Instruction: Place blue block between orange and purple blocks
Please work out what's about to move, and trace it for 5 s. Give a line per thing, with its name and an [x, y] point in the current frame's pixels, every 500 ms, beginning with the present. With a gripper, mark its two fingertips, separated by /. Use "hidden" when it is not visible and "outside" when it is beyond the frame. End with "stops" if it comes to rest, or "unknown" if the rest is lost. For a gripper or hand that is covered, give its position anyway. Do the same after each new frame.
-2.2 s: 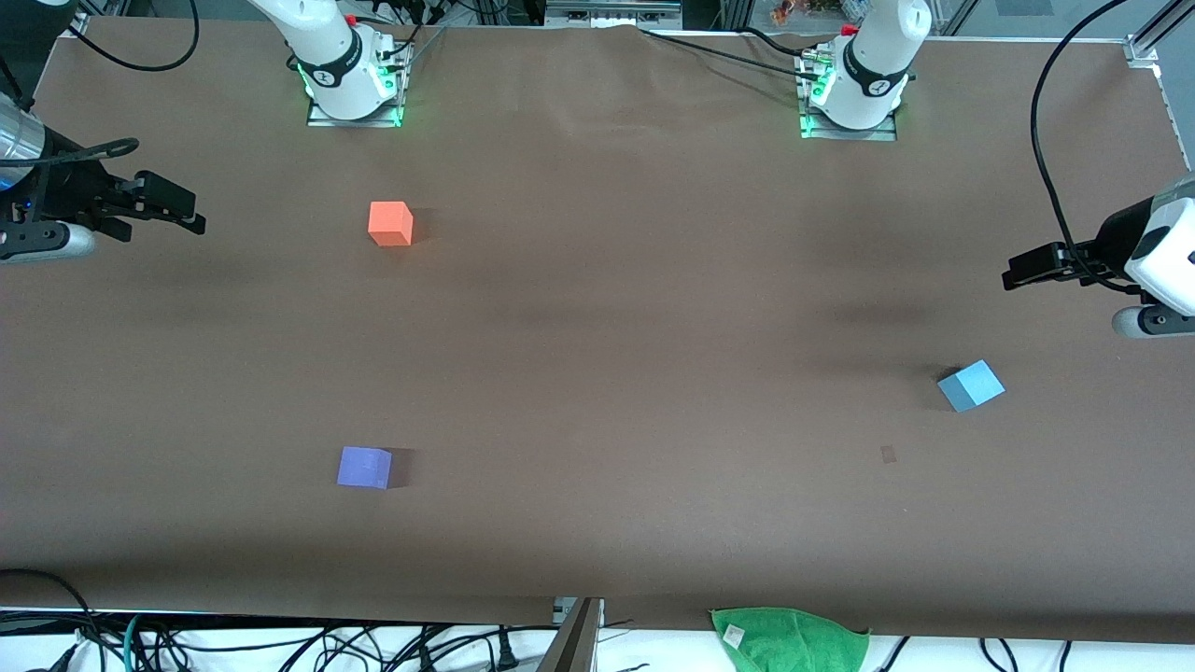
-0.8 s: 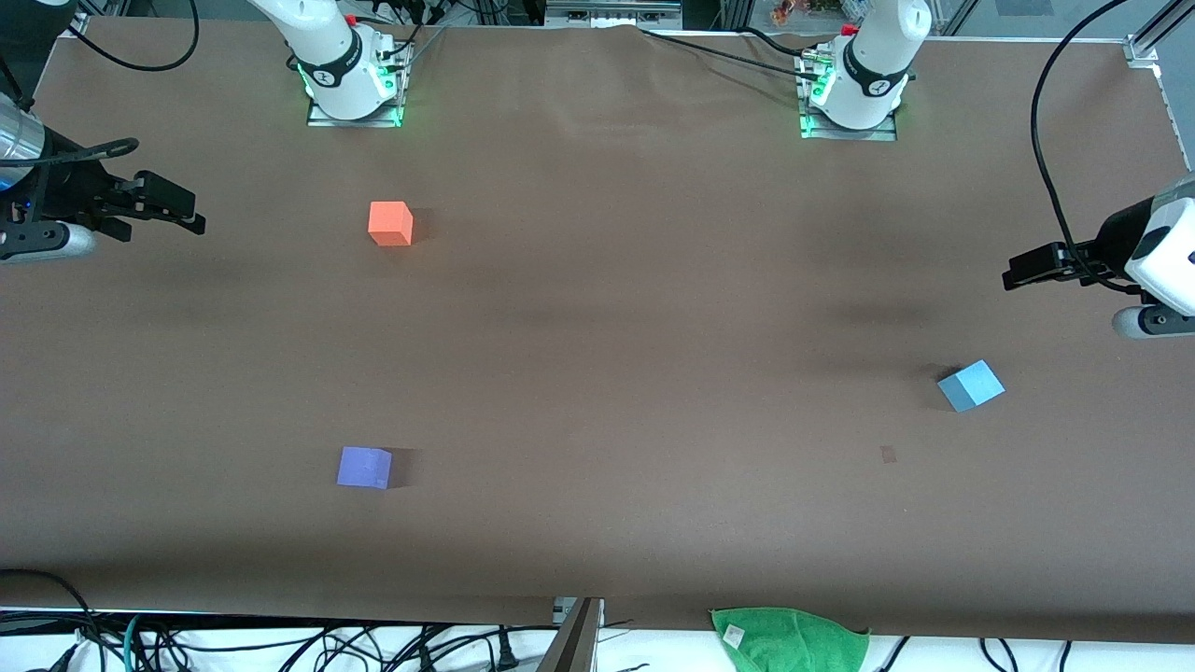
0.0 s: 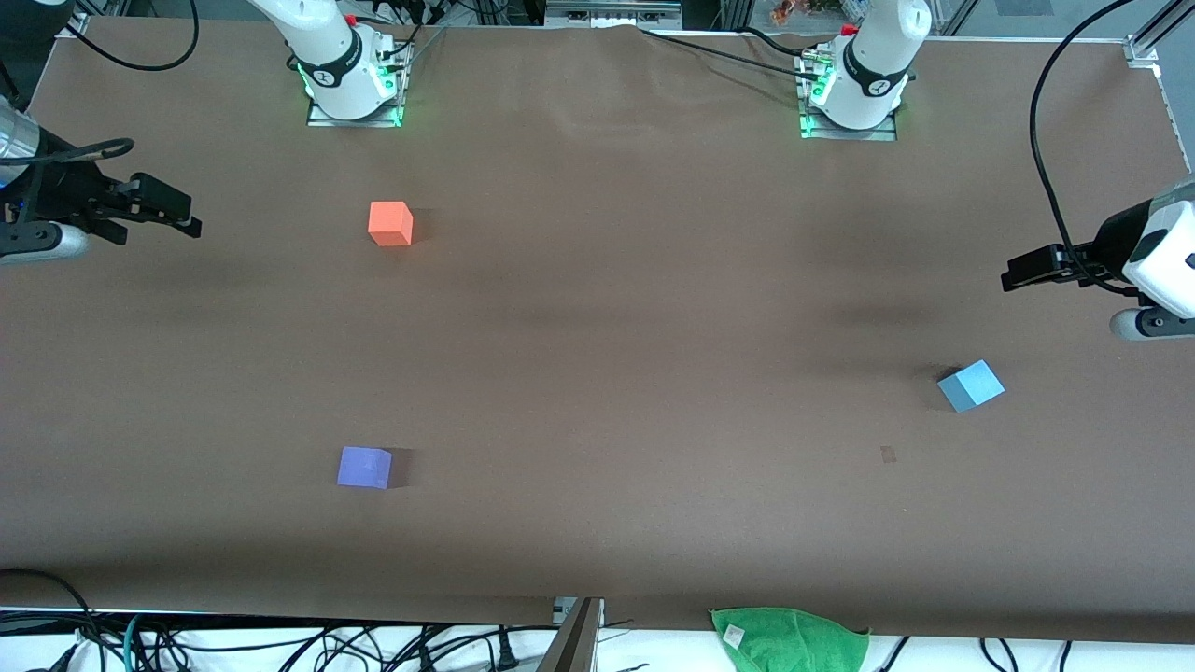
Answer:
robot's left gripper: [1007, 283]/[1076, 278] [1006, 284]/[1075, 279] [1011, 290]/[1077, 283] [1018, 321]/[1079, 311] [1010, 375]/[1069, 364] [993, 387]/[1046, 371] [968, 383]/[1015, 366] [960, 386]/[1005, 367] [959, 382]/[1003, 362] [956, 382]/[999, 362] [952, 380]/[982, 366]

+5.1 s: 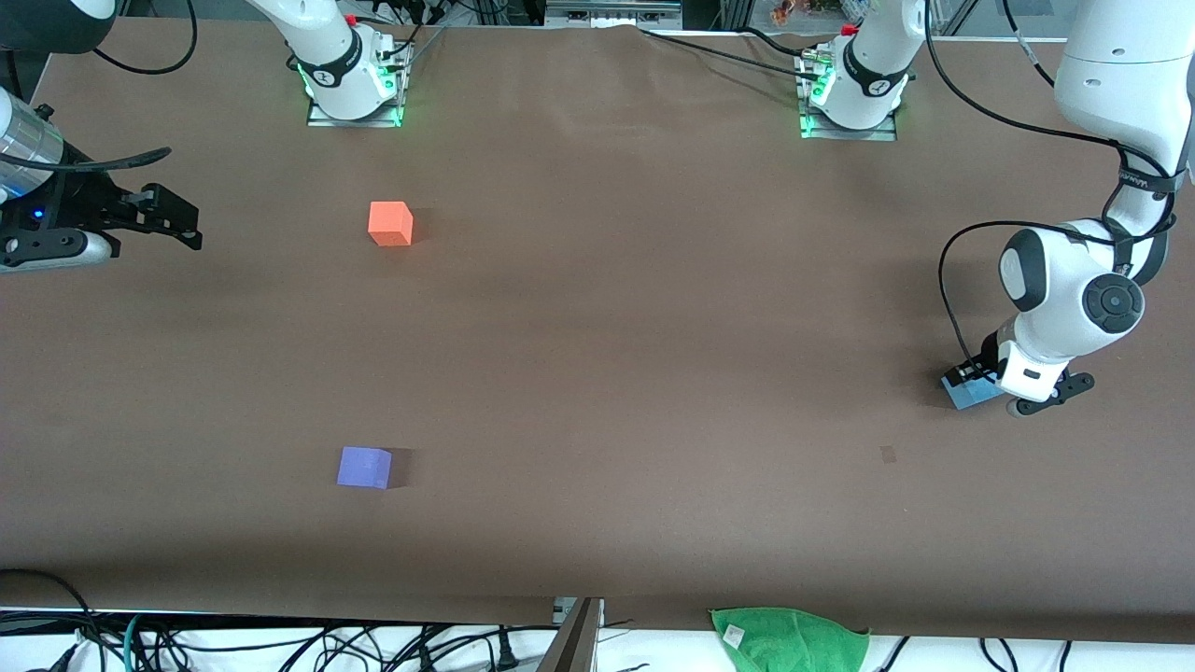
light blue block: [971, 386] [964, 409] [853, 412] [733, 383] [645, 357] stops
robot's left gripper: [952, 380]/[982, 367] [944, 399]/[977, 391] [835, 397]/[867, 398] [715, 367]/[746, 369] [628, 342]/[660, 341] [617, 341]/[665, 339] [656, 348]/[710, 341] [795, 372]/[854, 370] [923, 326]/[990, 324] [994, 276]/[1070, 269] [977, 267]/[1051, 263]
robot's right gripper: [121, 249]/[195, 243] [121, 249]/[195, 243] [120, 249]/[195, 243] [120, 250]/[195, 243] [120, 249]/[194, 243] [119, 249]/[194, 243] [128, 251]/[201, 244] [201, 269]/[267, 257] [355, 306]/[413, 288] [535, 330]/[592, 331] [603, 335]/[654, 338]

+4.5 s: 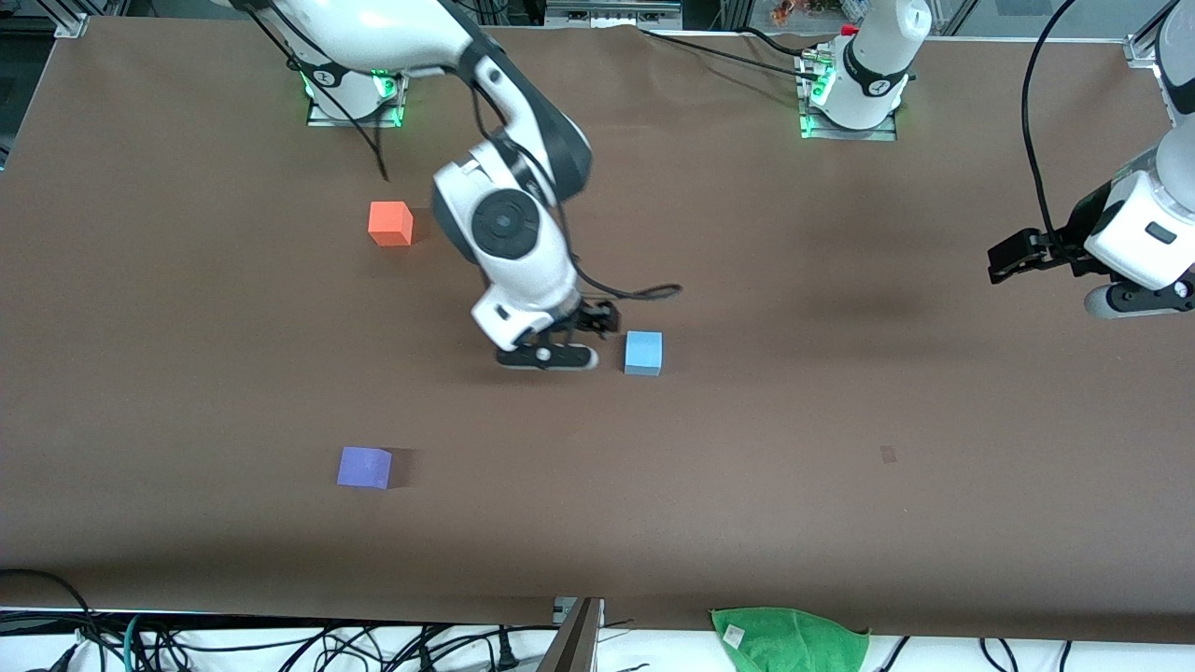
light blue block: [642, 353] [642, 353] [637, 355] [595, 368] [554, 382] [473, 377] [385, 353] [380, 343] stops
robot's right gripper: [546, 333]/[601, 335] [605, 334]/[655, 337] [616, 353]/[665, 356] [624, 358]/[659, 359] [590, 372]/[620, 373] [452, 382]/[484, 379] [352, 347]/[381, 341] [358, 338]/[385, 334] [362, 344]/[389, 343] [365, 343]/[390, 343] [351, 343]/[396, 343]

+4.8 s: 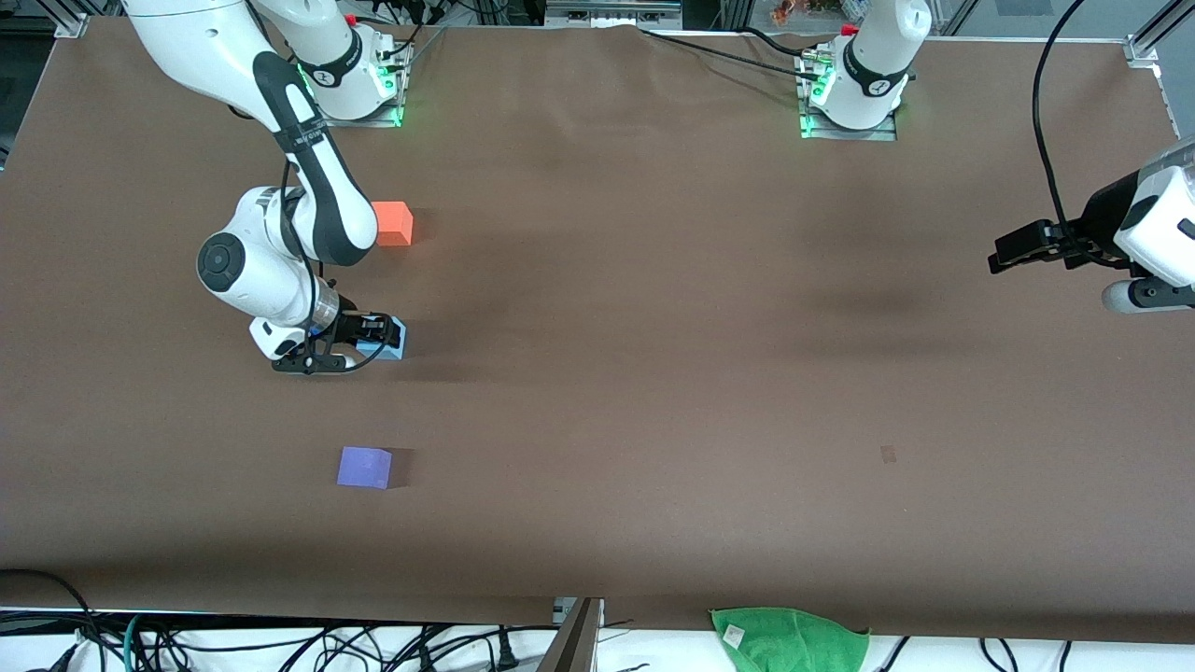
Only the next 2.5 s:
robot's right gripper: [360, 342]/[394, 343] [334, 344]/[379, 339] [281, 307]/[334, 295] [171, 221]/[237, 207] [145, 224]/[210, 214] [137, 228]/[207, 216]

